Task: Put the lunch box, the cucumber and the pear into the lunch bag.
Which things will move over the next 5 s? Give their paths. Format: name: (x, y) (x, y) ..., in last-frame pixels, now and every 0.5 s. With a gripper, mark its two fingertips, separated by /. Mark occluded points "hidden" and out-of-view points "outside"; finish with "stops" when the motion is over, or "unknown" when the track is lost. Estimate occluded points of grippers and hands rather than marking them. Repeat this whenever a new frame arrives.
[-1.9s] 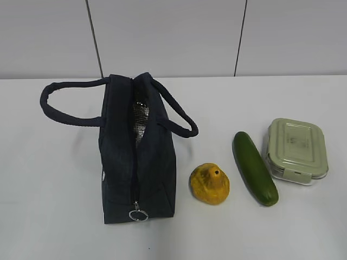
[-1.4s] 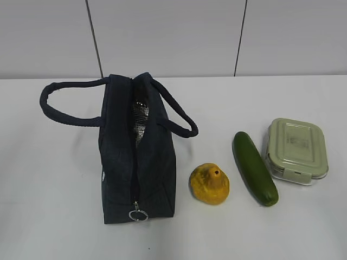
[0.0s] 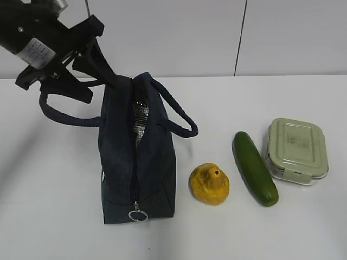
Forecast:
dark blue lunch bag: (137, 149) (137, 149) (136, 149) (134, 148) (132, 142) stops
robot's left gripper: (96, 97)/(116, 85) (103, 112)/(122, 101) (113, 114)/(120, 110) (117, 110)/(118, 109) (115, 107)/(115, 107) stops
robot's right gripper: outside outside outside outside outside outside (325, 185)/outside (317, 156)/(341, 166) (313, 144)/(335, 154) (314, 138)/(337, 148) (303, 149)/(328, 162)

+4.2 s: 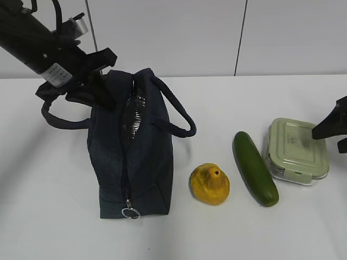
dark blue lunch bag: (131, 143) (131, 144) (130, 145) (130, 145) (132, 143) (139, 136) (141, 133) (144, 135) (121, 133) (136, 118) (151, 103)
green-lidded lunch box: (297, 151) (297, 151) (297, 151) (287, 147) (276, 131) (248, 79) (200, 73) (182, 90) (172, 125) (168, 115) (163, 105)
green cucumber: (255, 168) (255, 168) (255, 168) (247, 169) (240, 170) stops
robot's left gripper: (115, 108)/(115, 108) (115, 109)/(115, 109) (114, 109)/(115, 109) (114, 109)/(115, 109) (115, 109)/(115, 109) (131, 96)/(131, 96) (132, 95)/(132, 95) (132, 95)/(132, 95) (140, 87)/(141, 87) (161, 73)/(161, 73) (177, 46)/(177, 46)
robot's right gripper: (313, 139)/(335, 149) (312, 139)/(337, 149) (298, 151)/(322, 166) (297, 148)/(310, 158) (287, 127)/(296, 139) (250, 70)/(256, 84) (195, 61)/(202, 78) (195, 85)/(204, 100) (181, 118)/(193, 130) (162, 97)/(174, 109) (158, 84)/(171, 97)

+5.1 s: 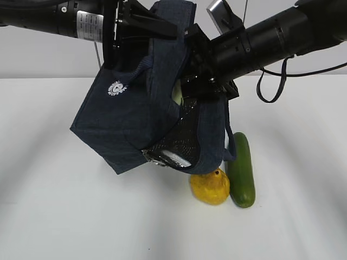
dark blue lunch bag: (155, 100) (161, 108) (150, 121) (136, 129) (124, 130) (120, 130) stops
green-lidded lunch box: (162, 103) (169, 121) (158, 140) (145, 147) (131, 143) (127, 142) stops
green cucumber: (240, 170) (243, 170) (246, 170) (247, 170) (247, 170) (247, 170) (247, 170) (239, 146) (191, 72) (146, 99) hidden
robot's left gripper: (179, 36)/(179, 36) (170, 33)/(170, 33) (143, 60)/(143, 60) (133, 76)/(133, 76) (114, 82)/(114, 82) (109, 83)/(109, 83) stops
robot's right gripper: (157, 82)/(170, 95) (152, 78)/(171, 98) (179, 105)/(201, 114) (240, 129)/(269, 127) (235, 149)/(264, 147) (227, 160)/(254, 159) (227, 168)/(248, 167) (225, 150)/(244, 150) (165, 55)/(184, 65) (123, 92)/(143, 100) (105, 96)/(134, 110)

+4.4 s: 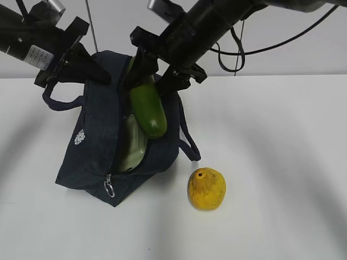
robot's right gripper: (126, 90)/(146, 98) (105, 96)/(133, 109) (112, 110)/(138, 120) (142, 77)/(170, 80) (198, 104)/(227, 99) (217, 157)/(242, 143) (215, 183)/(232, 160) (206, 193)/(223, 167) (197, 196)/(211, 169) (197, 196)/(208, 177) (198, 189)/(205, 177)

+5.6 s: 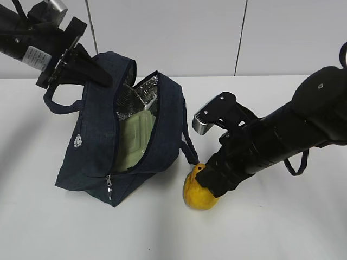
dark blue lunch bag: (121, 130) (121, 130) (121, 130) (122, 130) (124, 132) (125, 132) (125, 132) (123, 132) (151, 122) (171, 121) (182, 124)
green-lidded lunch box: (129, 142) (129, 142) (129, 142) (130, 142) (134, 143) (136, 144) (136, 144) (134, 144) (158, 138) (178, 134) (187, 133)
yellow pear: (202, 187) (212, 172) (203, 123) (180, 102) (167, 113) (159, 119) (160, 119) (156, 118) (156, 121) (174, 140) (184, 152)
robot's left gripper: (111, 85)/(111, 85) (111, 85)/(111, 85) (110, 86)/(110, 86) (110, 86)/(110, 86) (110, 86)/(110, 86) (110, 86)/(110, 86) (110, 86)/(110, 86) (110, 86)/(110, 86) (148, 79)/(148, 79) (161, 81)/(161, 81) (161, 98)/(161, 98)
robot's right gripper: (197, 186)/(204, 175) (211, 170)/(217, 158) (206, 106)/(214, 94) (154, 76)/(164, 69) (142, 84)/(151, 77) (188, 92)/(206, 91) (182, 119)/(196, 123) (178, 129)/(179, 130) (210, 87)/(210, 87) (219, 90)/(219, 90) (209, 87)/(214, 88)

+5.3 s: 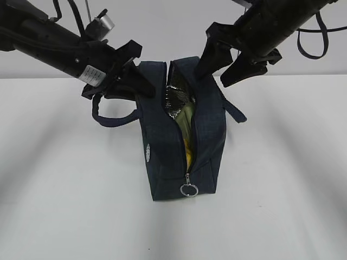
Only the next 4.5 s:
robot's left gripper: (152, 99)/(156, 95) (129, 87)/(146, 73) (108, 75)/(125, 65) (89, 76)/(104, 69) (85, 71)/(99, 65) (83, 74)/(97, 69) (81, 76)/(95, 72) (80, 77)/(95, 74) stops
robot's right gripper: (196, 80)/(218, 84) (204, 71)/(227, 75) (210, 119)/(228, 119) (213, 208)/(218, 185) (205, 211)/(209, 179) (193, 213)/(201, 189) (178, 223)/(184, 200) (178, 204)/(181, 197) (191, 207)/(191, 207) (198, 164)/(198, 164)

